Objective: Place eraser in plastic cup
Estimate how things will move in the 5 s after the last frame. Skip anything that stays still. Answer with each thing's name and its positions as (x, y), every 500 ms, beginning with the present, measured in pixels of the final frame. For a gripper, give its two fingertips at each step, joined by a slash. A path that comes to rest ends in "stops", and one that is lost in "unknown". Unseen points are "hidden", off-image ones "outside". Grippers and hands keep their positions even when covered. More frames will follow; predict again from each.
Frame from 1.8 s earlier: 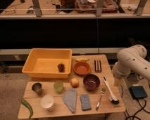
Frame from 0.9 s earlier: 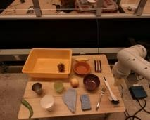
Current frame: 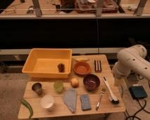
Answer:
robot's right gripper: (115, 86)/(111, 72) (115, 85)/(111, 71) (121, 78)/(110, 67) (122, 74)/(108, 66) (119, 71)/(105, 64) (116, 65)/(101, 62) (111, 61)/(98, 59) (105, 60)/(93, 60) (103, 63)/(92, 63) stops

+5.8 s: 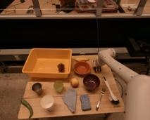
striped eraser: (97, 66) (102, 65) (106, 64) (111, 63) (113, 62) (110, 61) (102, 57) (95, 54) (89, 58) (78, 67) (67, 76)
robot's right gripper: (98, 66)/(92, 67) (96, 68)/(95, 68) (103, 63)/(102, 63) (109, 62)/(108, 62) (110, 64)/(109, 64) (107, 63)/(106, 64) (101, 60)/(100, 61) (92, 59)/(91, 60) (88, 61)/(88, 62) (79, 72)/(79, 73) (69, 79)/(70, 81)

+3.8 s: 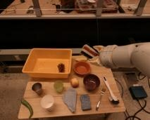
striped eraser: (94, 54) (83, 63) (72, 72) (65, 77) (64, 77) (64, 76) (63, 76) (62, 74) (60, 74) (56, 78) (55, 81)
robot's right gripper: (91, 59)/(91, 61) (82, 68)/(82, 69) (74, 77)/(75, 78) (65, 82)/(65, 83) (64, 80)/(64, 81) (64, 80)/(64, 81) (64, 80)/(64, 81) (63, 79)/(63, 80) (61, 77)/(61, 78) (58, 81)/(58, 82) (53, 84)/(54, 85)

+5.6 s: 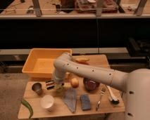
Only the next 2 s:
robot's right gripper: (55, 87)/(55, 88) (57, 85)/(58, 86) (57, 84)/(58, 88) (55, 81)/(60, 93) (55, 80)/(60, 94)

